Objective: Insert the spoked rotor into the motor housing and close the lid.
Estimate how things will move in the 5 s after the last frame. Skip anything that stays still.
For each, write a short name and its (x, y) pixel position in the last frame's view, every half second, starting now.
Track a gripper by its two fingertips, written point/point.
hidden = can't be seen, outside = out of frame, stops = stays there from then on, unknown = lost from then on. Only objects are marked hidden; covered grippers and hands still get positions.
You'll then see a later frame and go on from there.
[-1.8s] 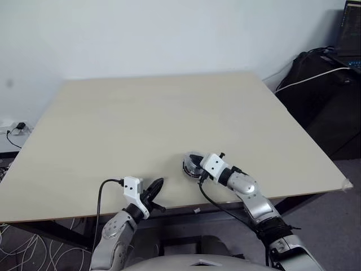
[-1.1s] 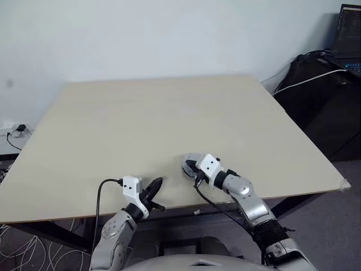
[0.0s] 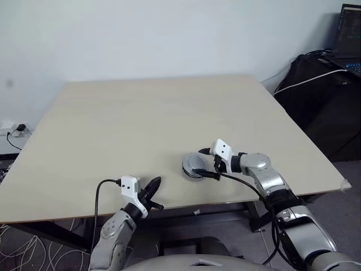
left gripper: (160, 177)/(161, 177) (159, 178)/(160, 178) (157, 178)/(159, 179) (158, 178)/(160, 179) (158, 178)/(160, 179) (159, 178)/(160, 179) (159, 178)/(160, 179) (159, 178)/(161, 179) (159, 178)/(160, 178) (163, 165)/(165, 166) (176, 157)/(177, 159)
right gripper: (192, 171)/(199, 151) (192, 174)/(196, 155) (191, 172)/(196, 157) (189, 174)/(196, 159) stops

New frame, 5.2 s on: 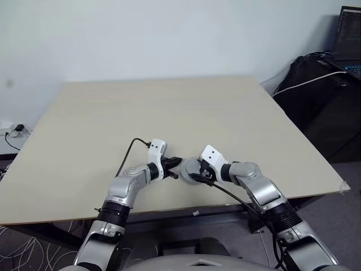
gray round lid: (193, 169) (195, 169) (196, 169) (199, 169) (201, 170) (201, 170) (201, 170) (199, 169) (197, 170) stops
round motor housing with rotor: (193, 172) (195, 172) (196, 172) (199, 172) (201, 173) (201, 173) (201, 173) (199, 172) (197, 173) stops
left gripper: (181, 158)/(182, 159) (185, 162)/(185, 163) (188, 165)/(189, 167) (191, 165)/(191, 167) (192, 165)/(192, 167) (192, 165)/(192, 167) (191, 166)/(191, 167) (190, 166)/(190, 167) (188, 165)/(188, 166) (186, 164)/(187, 165) (184, 163)/(185, 165)
right gripper: (189, 174)/(197, 160) (187, 175)/(197, 160) (188, 176)/(198, 159) (197, 171)/(208, 158) (208, 162)/(221, 159) (200, 171)/(205, 173) (198, 172)/(205, 175) (199, 170)/(208, 176) (197, 168)/(206, 178) (195, 170)/(203, 178) (194, 171)/(200, 178)

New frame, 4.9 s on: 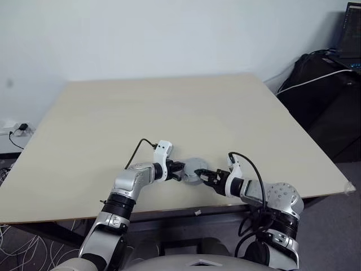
gray round lid: (195, 169) (194, 169) (191, 169) (183, 162) (175, 155) (168, 157) (163, 161) (159, 165) (158, 166) (156, 167) (146, 168)
round motor housing with rotor: (195, 172) (194, 172) (191, 172) (183, 165) (175, 158) (168, 160) (163, 163) (159, 168) (158, 169) (156, 170) (146, 171)
left gripper: (184, 163)/(185, 165) (184, 164)/(184, 165) (192, 153)/(193, 155) (171, 164)/(172, 167) (151, 175)/(151, 178) (149, 169)/(150, 174) (149, 165)/(150, 172) (150, 161)/(152, 169) (150, 163)/(151, 170) (149, 165)/(150, 171) (140, 166)/(141, 171)
right gripper: (194, 171)/(200, 178) (193, 171)/(199, 177) (191, 171)/(197, 177) (185, 164)/(190, 171) (178, 156)/(183, 164) (172, 158)/(176, 166) (167, 162)/(172, 169) (162, 165)/(168, 173) (164, 160)/(170, 168) (166, 155)/(172, 164) (176, 152)/(183, 159)

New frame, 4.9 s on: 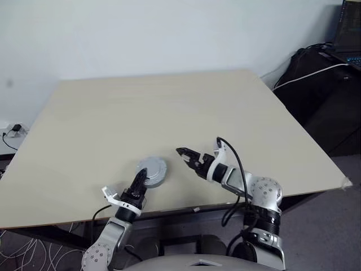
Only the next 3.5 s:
gray round lid: (152, 171) (121, 159) (106, 151) (114, 149) (111, 153) (110, 154) (111, 155) (113, 154)
round motor housing with rotor: (152, 173) (121, 162) (107, 154) (115, 152) (111, 155) stops
left gripper: (146, 168)/(147, 173) (115, 157)/(117, 162) (101, 148)/(103, 153) (110, 145)/(112, 150) (108, 146)/(111, 152) (111, 154)/(122, 157) (116, 163)/(137, 163) (124, 166)/(147, 169)
right gripper: (176, 149)/(182, 158) (176, 163)/(188, 165) (175, 171)/(189, 169) (174, 171)/(189, 169) (174, 171)/(188, 169) (180, 171)/(196, 166) (187, 172)/(206, 163) (194, 172)/(214, 164)

